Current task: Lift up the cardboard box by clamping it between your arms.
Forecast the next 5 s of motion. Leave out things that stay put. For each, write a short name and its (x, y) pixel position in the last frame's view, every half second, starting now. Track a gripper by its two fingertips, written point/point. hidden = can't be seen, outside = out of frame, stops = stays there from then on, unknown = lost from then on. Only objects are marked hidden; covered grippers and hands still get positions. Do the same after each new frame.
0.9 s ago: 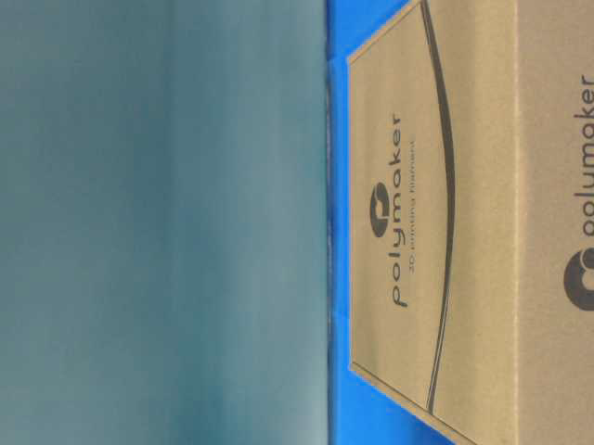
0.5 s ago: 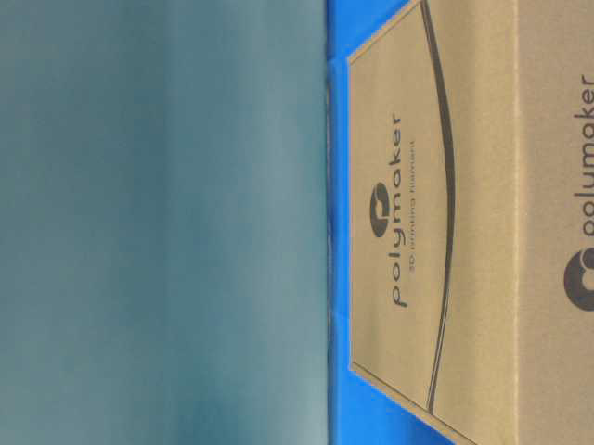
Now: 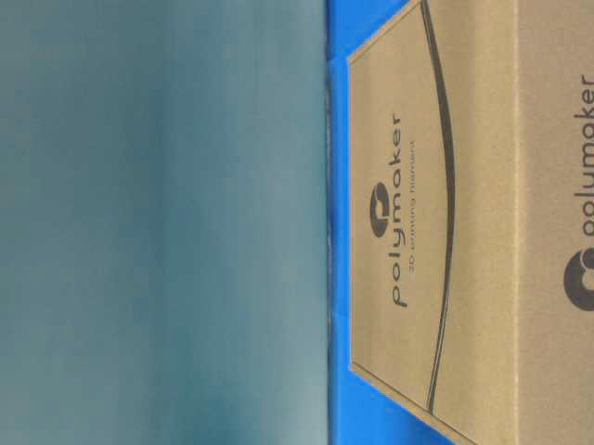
brown Polymaker cardboard box: (510, 219) (510, 219) (510, 219) (510, 219) (510, 217) (510, 214) (430, 213) (328, 212) (171, 209) (51, 206) (31, 206)
left gripper: outside outside outside (447, 434)/(455, 443) (440, 419)/(451, 434) (431, 399)/(446, 420) (360, 400)/(376, 423) (271, 406)/(288, 431) (130, 412)/(145, 439) outside outside
right gripper: outside outside outside outside outside (429, 26)/(444, 4) (361, 25)/(376, 3) (276, 25)/(289, 2) outside outside outside

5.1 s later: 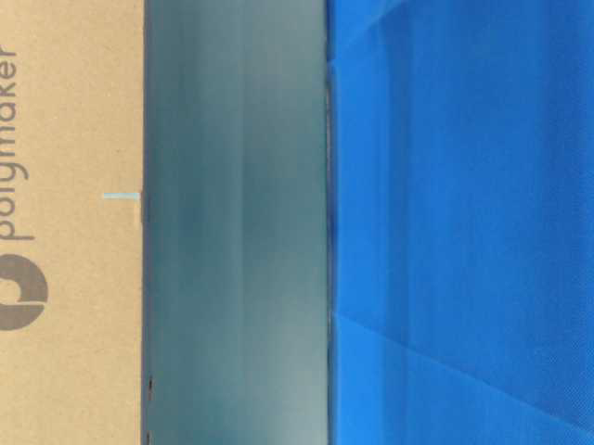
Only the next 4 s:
brown Polymaker cardboard box: (31, 206) (63, 206) (262, 215) (415, 213) (483, 217) (502, 219) (503, 215) stops
left gripper: outside outside (211, 405)/(227, 431) (340, 402)/(357, 426) (403, 400)/(419, 421) (420, 397)/(435, 416) (420, 398)/(440, 418) (416, 399)/(444, 421) outside
right gripper: outside outside (217, 22)/(231, 1) (336, 27)/(350, 5) (396, 33)/(411, 11) (420, 33)/(434, 11) (423, 26)/(438, 6) (420, 17)/(436, 0) outside

